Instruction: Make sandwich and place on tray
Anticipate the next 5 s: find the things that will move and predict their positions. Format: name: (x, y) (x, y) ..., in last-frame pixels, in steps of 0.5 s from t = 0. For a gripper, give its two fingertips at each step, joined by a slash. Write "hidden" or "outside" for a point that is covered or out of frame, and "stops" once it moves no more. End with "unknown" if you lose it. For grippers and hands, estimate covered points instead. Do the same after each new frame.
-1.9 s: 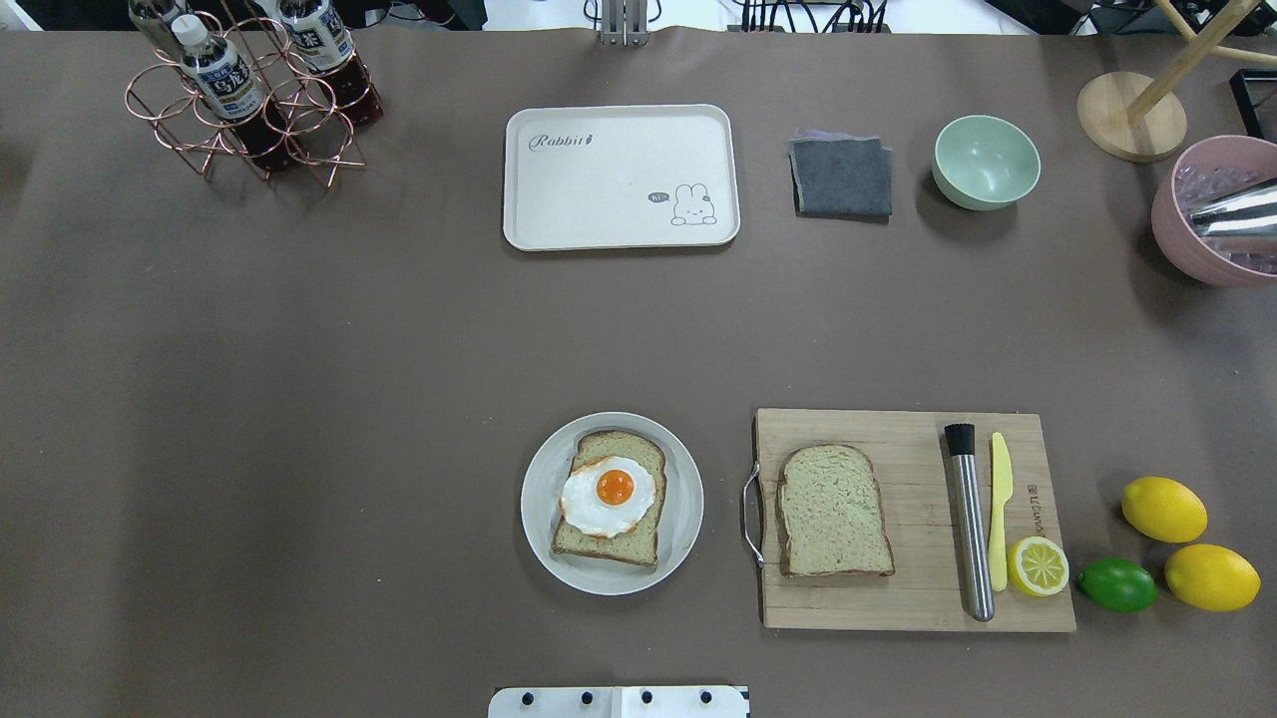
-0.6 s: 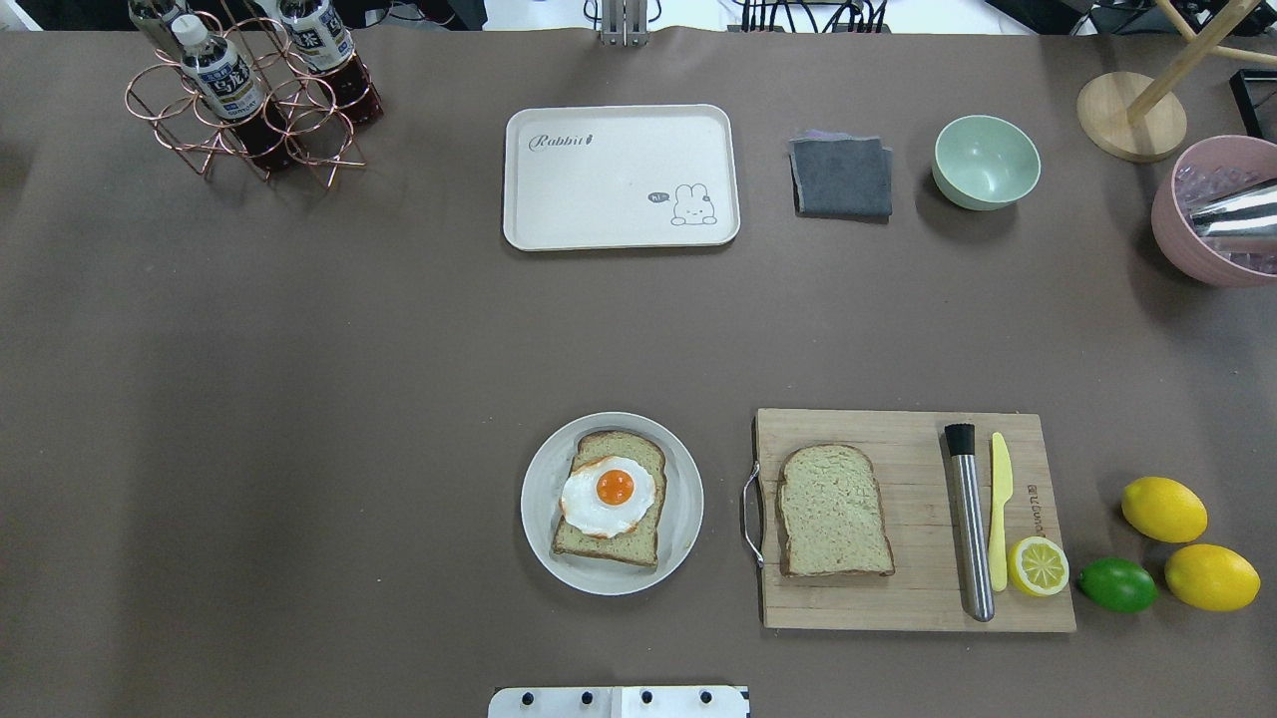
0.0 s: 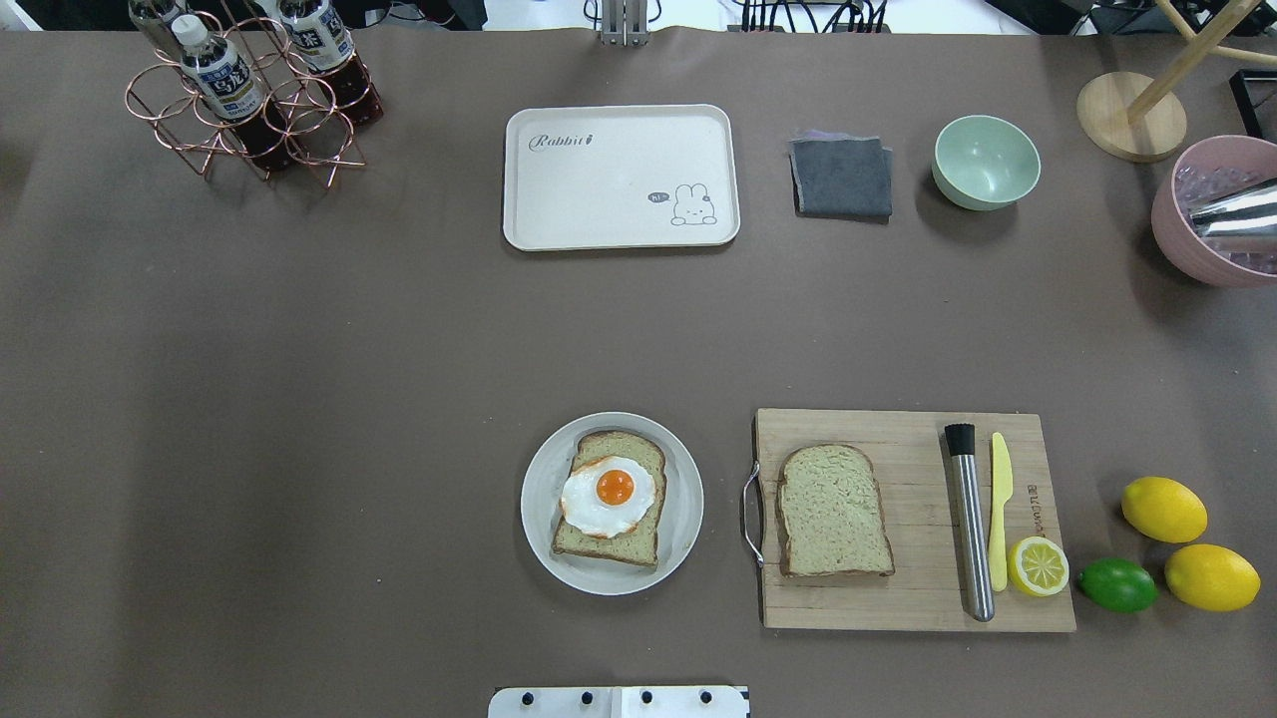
robot's left gripper: outside outside outside outside outside outside (66, 226)/(125, 250) (211, 304)/(267, 315) (354, 378)/(415, 383) (445, 429)/(510, 432) (457, 430)/(523, 434)
robot's right gripper: outside outside outside outside outside outside (1133, 304)/(1201, 300) (992, 361)/(1060, 366) (888, 420)/(957, 429) (846, 473)/(915, 479) (855, 512)/(923, 511)

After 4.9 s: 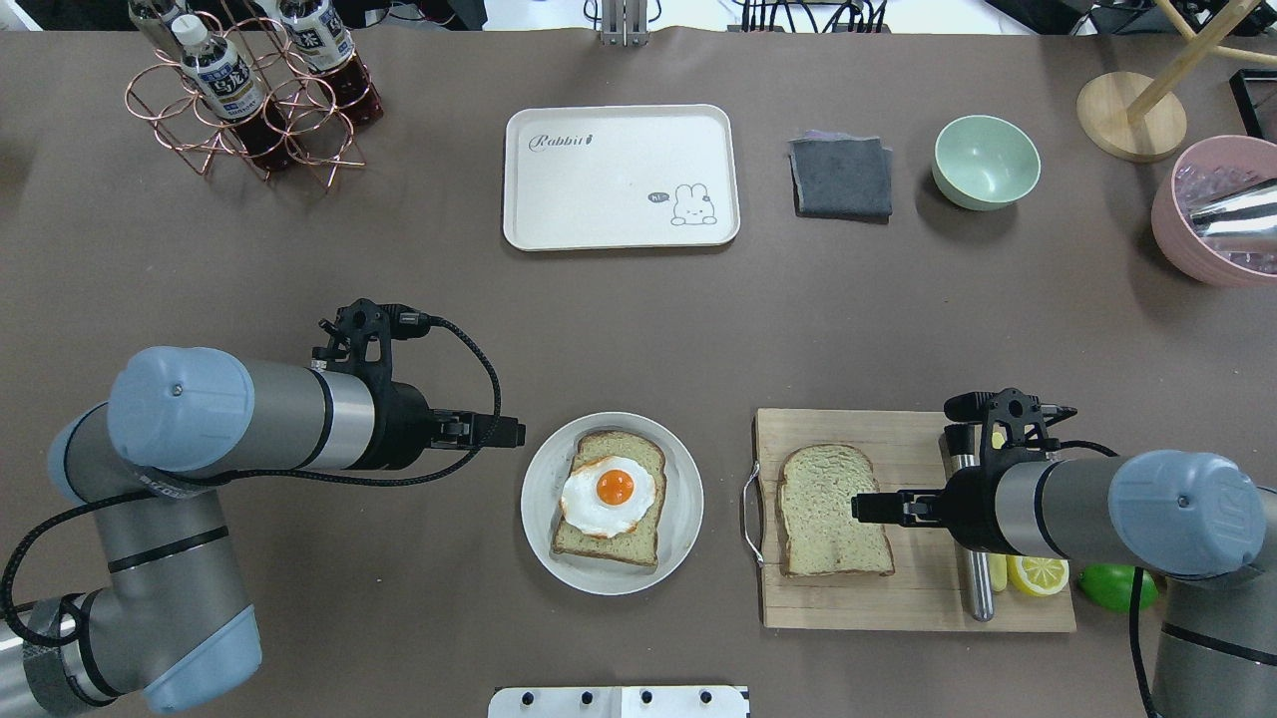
plain bread slice: (834, 513) (834, 513) (834, 512) (832, 511) (823, 503) (810, 490) (772, 472) (687, 463) (620, 483) (610, 493) (605, 499)
robot's left gripper: (456, 430)/(522, 434) (459, 430)/(525, 434) (459, 430)/(525, 434) (458, 430)/(524, 433) (458, 430)/(524, 433) (458, 430)/(524, 434) (451, 429)/(516, 433) (416, 426)/(481, 429) stops
robot's right gripper: (853, 508)/(921, 508) (859, 525)/(920, 525) (859, 540)/(897, 539) (854, 551)/(890, 551) (864, 547)/(874, 547) (858, 523)/(865, 523) (826, 508)/(829, 508) (732, 495)/(736, 496) (652, 526)/(655, 527) (640, 545)/(644, 545) (645, 536)/(651, 537)

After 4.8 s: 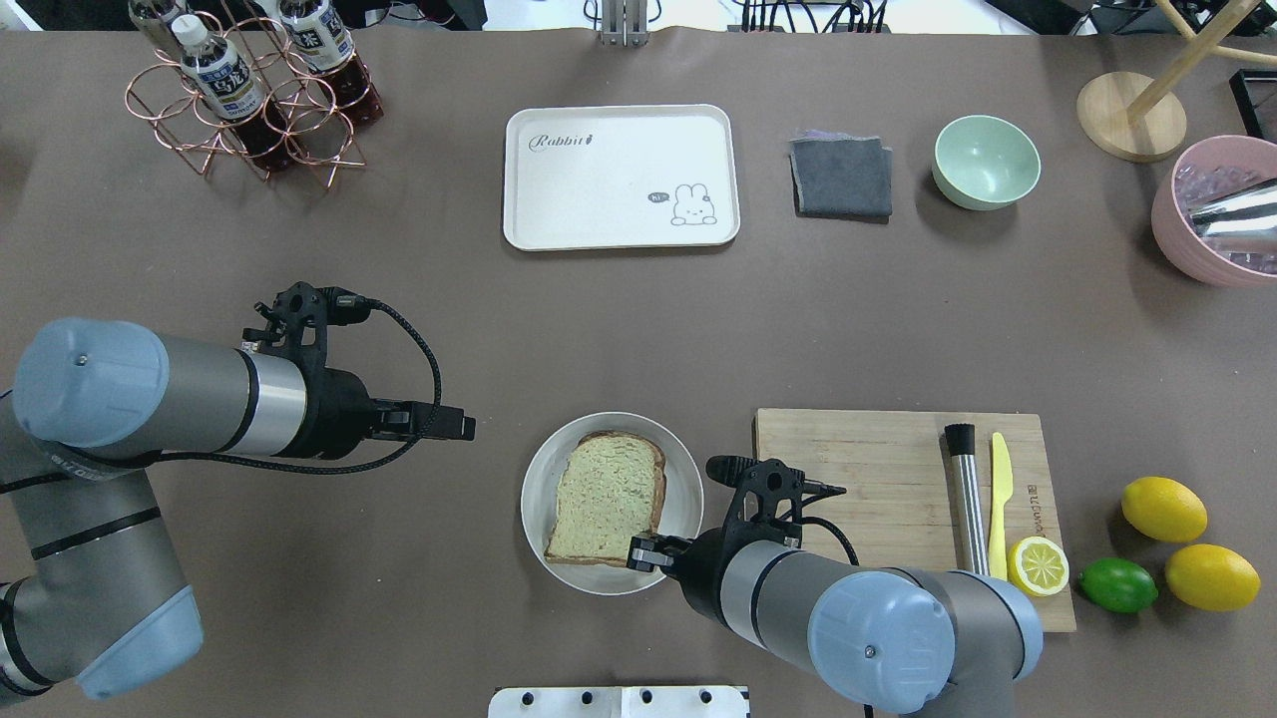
plain bread slice: (605, 499) (607, 499) (609, 500) (611, 501) (611, 501) (611, 501) (611, 501) (611, 501) (611, 496) (613, 473) (612, 438)
round white plate: (613, 503) (613, 503) (613, 503) (613, 503) (613, 503) (613, 503) (613, 503) (613, 503) (613, 498) (613, 478) (609, 446)
brown-crusted bread slice: (611, 501) (611, 501) (611, 501) (611, 501) (611, 501) (611, 501) (611, 501) (611, 501) (611, 496) (612, 475) (609, 442)
robot's left gripper: (407, 426)/(472, 428) (408, 426)/(473, 428) (415, 430)/(480, 432) (433, 453)/(499, 454) (462, 465)/(528, 464) (482, 490)/(549, 491) (490, 494)/(538, 494) (521, 487)/(547, 487) (527, 485)/(548, 485) (535, 483)/(536, 483) (522, 441)/(523, 441)
robot's right gripper: (642, 543)/(646, 543) (639, 511)/(678, 516) (732, 407)/(803, 421) (938, 321)/(1014, 320) (1230, 288)/outside outside outside stops

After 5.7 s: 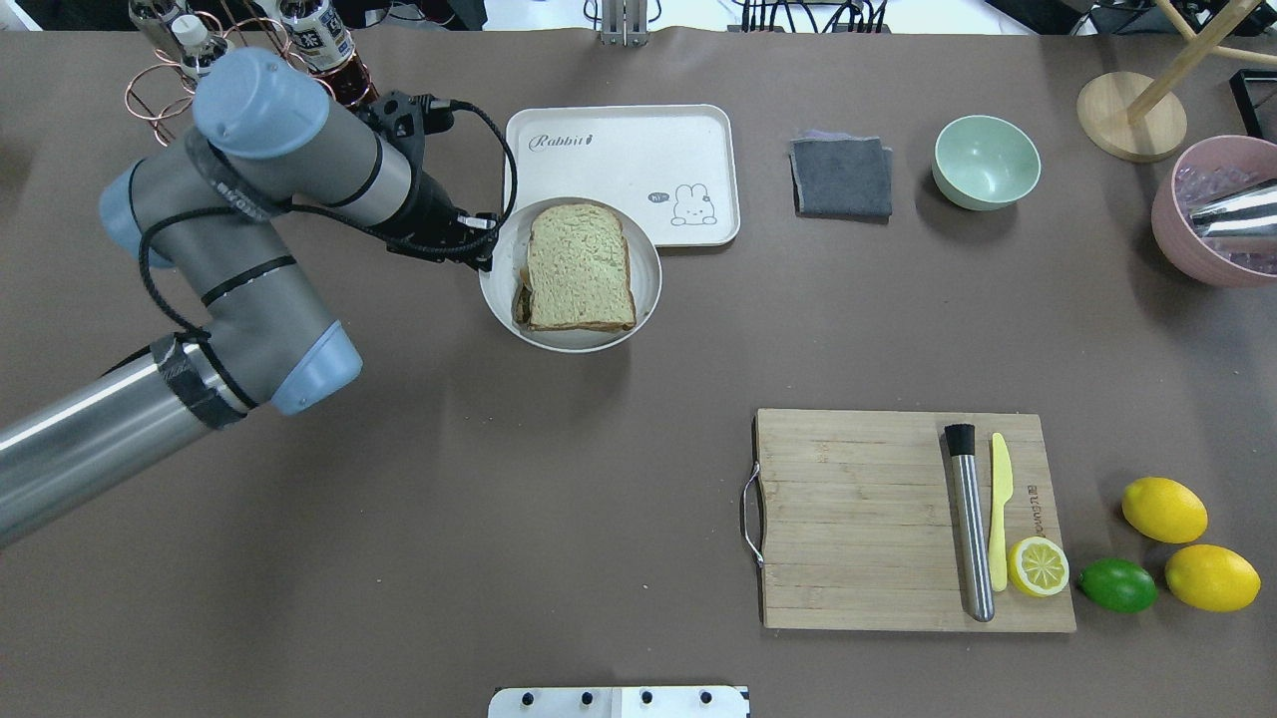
plain bread slice: (579, 267) (599, 167) (617, 139) (611, 149) (605, 160) stops
round white plate: (571, 275) (587, 173) (605, 146) (606, 152) stops
brown-crusted bread slice: (573, 271) (590, 171) (609, 143) (607, 152) (603, 162) stops
robot's left gripper: (488, 268)/(490, 268) (512, 164)/(514, 164) (538, 130)/(540, 130) (520, 124)/(548, 123) (460, 143)/(525, 142) (373, 196)/(444, 195) (171, 259)/(248, 267) outside outside outside outside

